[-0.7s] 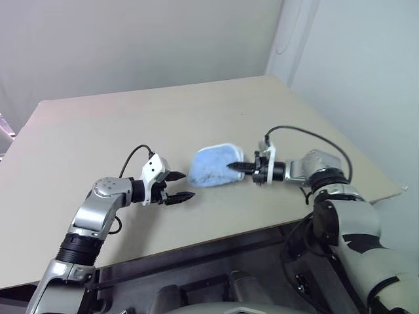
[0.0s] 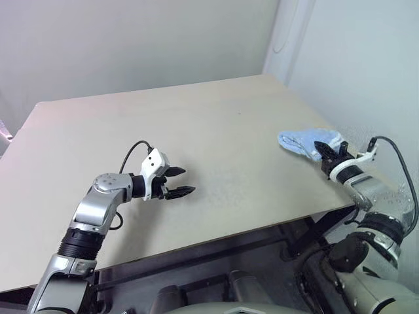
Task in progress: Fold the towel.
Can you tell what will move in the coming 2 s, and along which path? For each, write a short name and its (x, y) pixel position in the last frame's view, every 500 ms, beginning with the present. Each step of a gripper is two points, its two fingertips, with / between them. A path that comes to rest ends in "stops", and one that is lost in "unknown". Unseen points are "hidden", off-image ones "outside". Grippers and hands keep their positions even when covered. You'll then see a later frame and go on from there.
light blue towel: (312, 144) (317, 160) (321, 164) (323, 166) (329, 167)
left gripper: (186, 171)/(196, 188) (185, 172)/(194, 190) (185, 172)/(195, 189) (183, 163)/(194, 180) (172, 158)/(184, 174)
right gripper: (314, 141)/(316, 146) (318, 165)/(319, 169) (319, 165)/(319, 173) (338, 165)/(327, 171) (297, 155)/(282, 173)

